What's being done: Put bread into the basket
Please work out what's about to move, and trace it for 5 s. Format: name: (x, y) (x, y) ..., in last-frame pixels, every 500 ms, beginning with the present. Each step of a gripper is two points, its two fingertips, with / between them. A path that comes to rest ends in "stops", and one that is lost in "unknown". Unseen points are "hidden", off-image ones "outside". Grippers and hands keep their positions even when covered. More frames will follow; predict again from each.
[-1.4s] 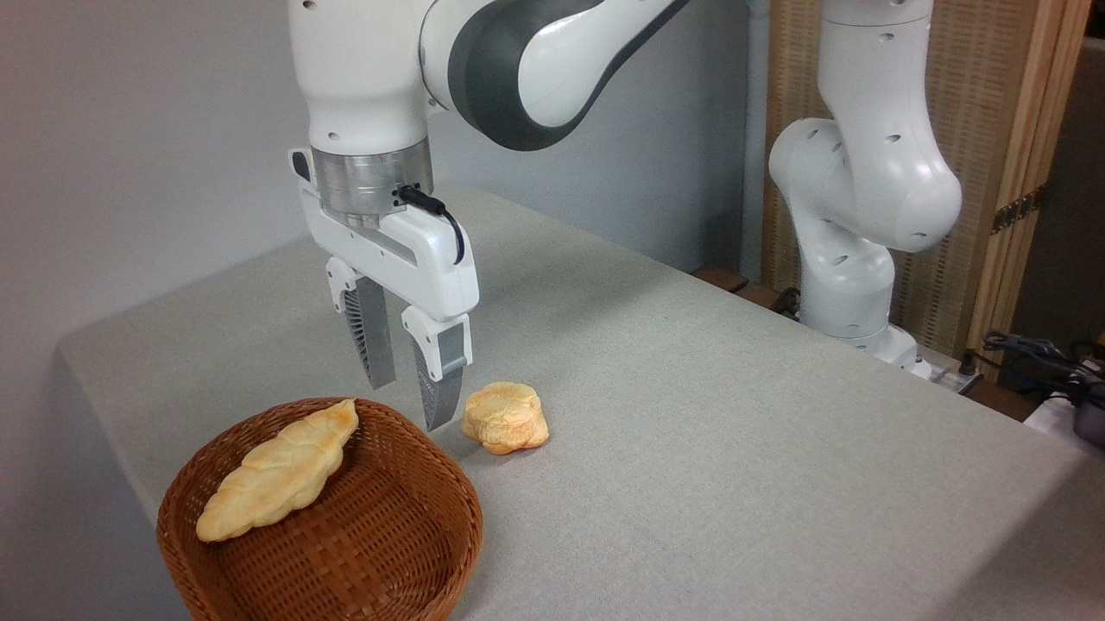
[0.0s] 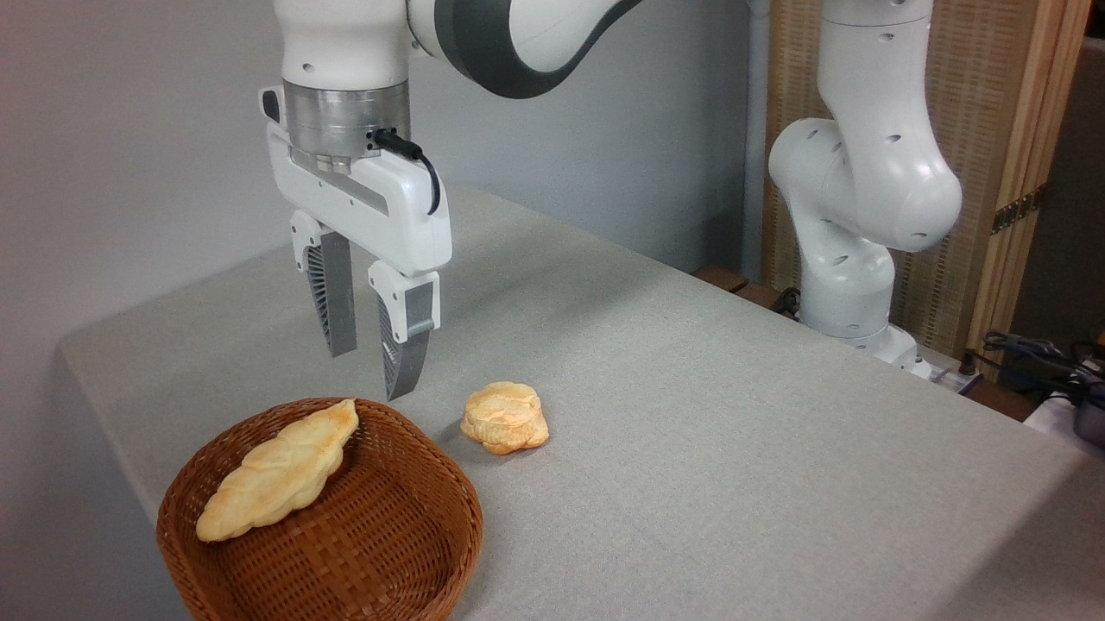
round bread roll: (504, 417) (504, 417) (504, 417) (504, 417) (504, 417) (506, 414) (504, 415) (493, 412) (443, 396) (394, 379) (375, 440)
robot gripper: (344, 352)/(399, 395) (345, 353)/(400, 396) (346, 353)/(402, 396) (356, 354)/(409, 397) (432, 378)/(485, 416) (485, 402)/(532, 431) (485, 403)/(526, 432) (475, 400)/(512, 429) (427, 381)/(462, 411) (378, 362)/(413, 393) (347, 387)/(387, 422)

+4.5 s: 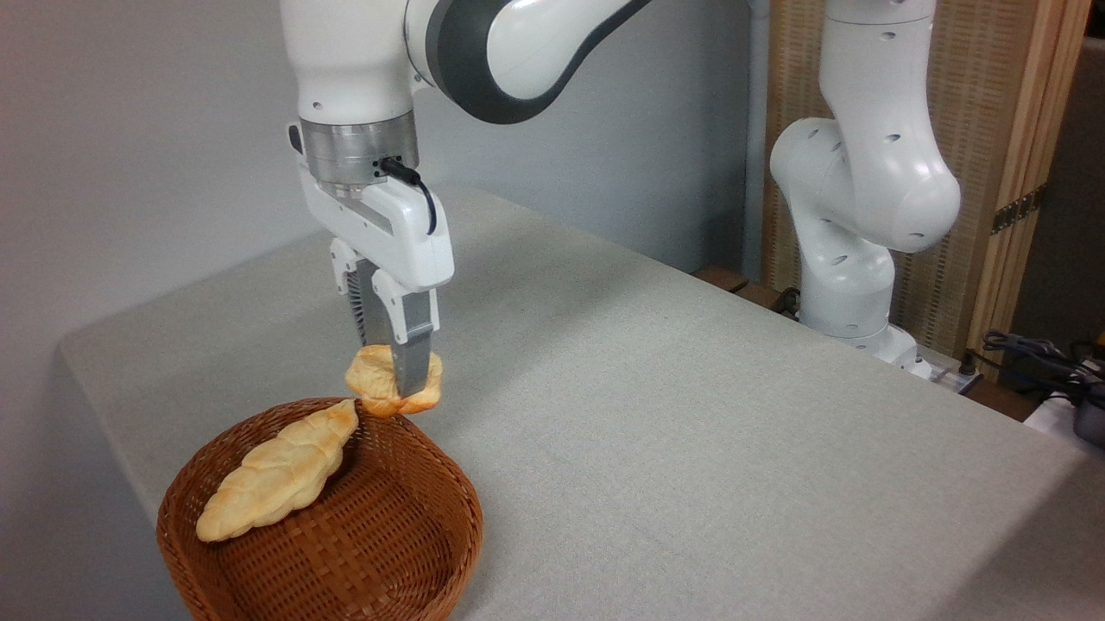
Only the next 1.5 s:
round bread roll: (394, 379) (375, 440) (362, 479) (357, 483)
robot gripper: (378, 362)/(413, 393) (347, 387)/(387, 422) (336, 393)/(381, 433) (347, 379)/(395, 423)

